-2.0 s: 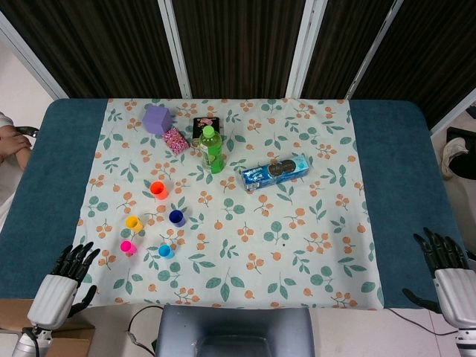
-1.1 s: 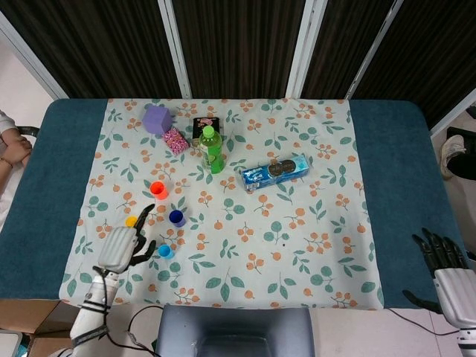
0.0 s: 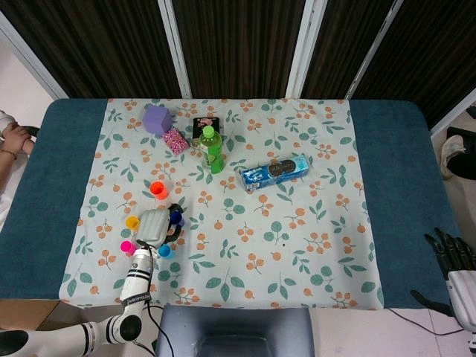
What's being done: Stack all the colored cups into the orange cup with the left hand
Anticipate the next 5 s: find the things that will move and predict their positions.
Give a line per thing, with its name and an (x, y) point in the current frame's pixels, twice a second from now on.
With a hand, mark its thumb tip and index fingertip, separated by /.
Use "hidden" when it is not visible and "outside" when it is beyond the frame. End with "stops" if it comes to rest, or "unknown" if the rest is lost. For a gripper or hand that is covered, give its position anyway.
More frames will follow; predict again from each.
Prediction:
dark blue cup: (177, 219) (169, 206) (157, 185) (154, 186) (158, 188) stops
yellow cup: (134, 224) (134, 224) hidden (134, 224) hidden (134, 224) (134, 223) (134, 219) (136, 204) (147, 182) (152, 185)
left robot hand: (179, 226)/(182, 210) (172, 212)/(174, 198) (160, 192)/(161, 178) (158, 193)/(159, 175) (154, 203)/(156, 178) (139, 224)/(140, 194) (134, 231)/(136, 205) (136, 227)/(137, 211) (139, 211)/(139, 197) (150, 189)/(150, 175) (155, 191)/(156, 178)

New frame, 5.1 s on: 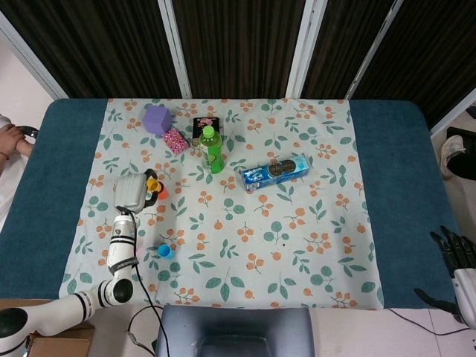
light blue cup: (166, 251) (166, 251) (166, 251) (166, 251) (166, 250) (165, 241) (158, 202) (154, 183) (155, 186) stops
left robot hand: (156, 192)/(157, 178) (161, 196)/(160, 161) (170, 238)/(176, 199) (165, 258)/(174, 226) (166, 258)/(172, 238) (165, 247)/(168, 233) (158, 209)/(160, 195) (154, 190)/(156, 176) (157, 193)/(158, 171) (157, 210)/(159, 175) (147, 246)/(152, 207)
right robot hand: (415, 289)/(431, 233) (415, 289)/(431, 233) (408, 292)/(420, 236) (406, 293)/(417, 237) (407, 294)/(418, 237) (408, 294)/(421, 237) (411, 291)/(424, 234) (412, 288)/(427, 232) (412, 288)/(427, 232) (411, 289)/(424, 233) (408, 291)/(420, 234)

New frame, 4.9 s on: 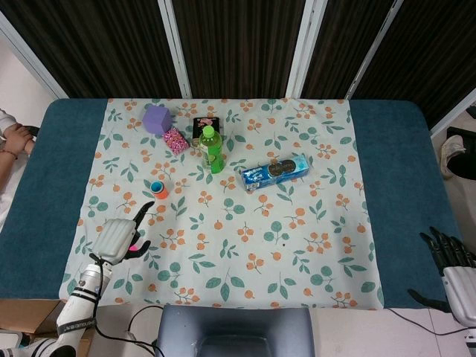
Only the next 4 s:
pink cup: (128, 248) (128, 248) (128, 248) (128, 248) (127, 228) (139, 190) (151, 183) (154, 188) (158, 188)
left robot hand: (149, 242)/(154, 202) (139, 264)/(144, 227) (130, 259)/(135, 236) (129, 256)/(132, 241) (129, 235)/(131, 222) (142, 196)/(142, 183) (154, 190)/(154, 177) (155, 195)/(155, 178) (153, 199)/(150, 163)

